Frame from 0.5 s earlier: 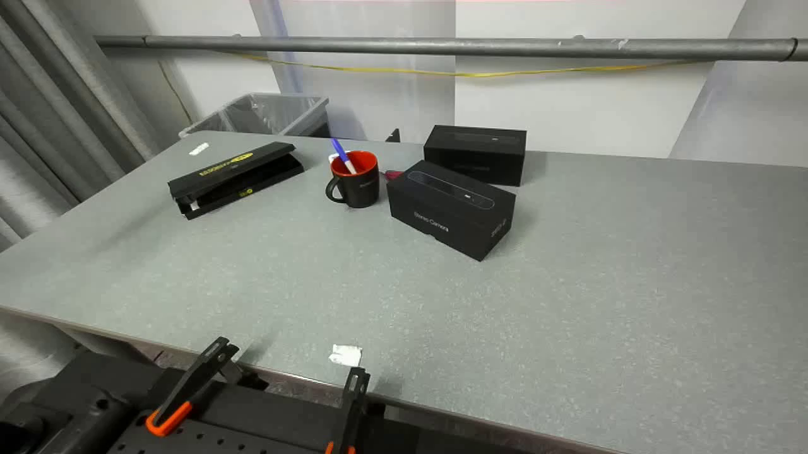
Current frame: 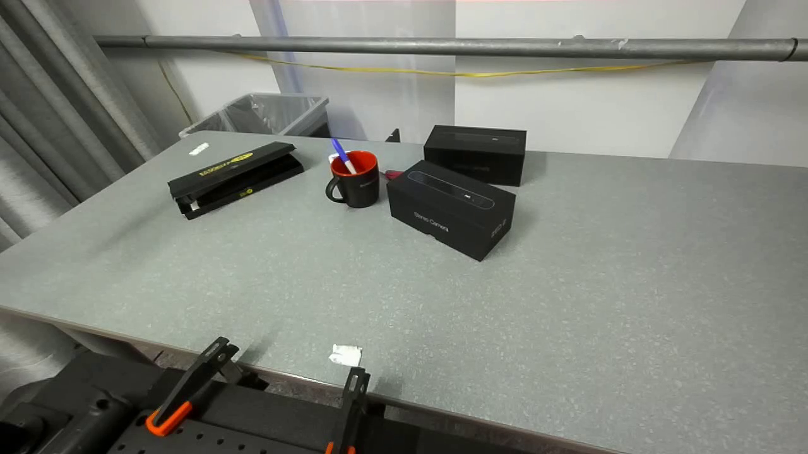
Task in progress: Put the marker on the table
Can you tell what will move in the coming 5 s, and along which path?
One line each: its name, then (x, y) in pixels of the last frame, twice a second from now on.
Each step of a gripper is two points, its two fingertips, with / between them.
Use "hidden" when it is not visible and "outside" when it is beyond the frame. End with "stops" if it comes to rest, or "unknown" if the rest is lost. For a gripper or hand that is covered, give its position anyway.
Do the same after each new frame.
black two-finger gripper: outside outside outside (292, 73)/(356, 89) (287, 114)/(347, 120) (287, 130)/(344, 132) (300, 134)/(353, 131) (309, 139)/(360, 132) (314, 147)/(361, 139) (319, 155)/(364, 145) (327, 154)/(354, 149)

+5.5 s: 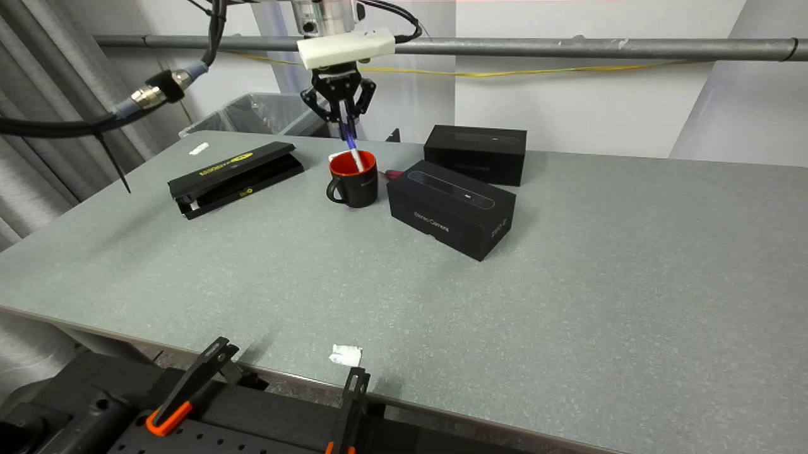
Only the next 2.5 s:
white marker with blue cap: (356, 155) (331, 123) (278, 146) (305, 215) (310, 222) (314, 228)
black two-finger gripper: (343, 140)/(355, 137) (319, 104)/(330, 102) (263, 125)/(277, 122) (290, 195)/(305, 192) (282, 200)/(312, 192) (275, 204)/(318, 192)

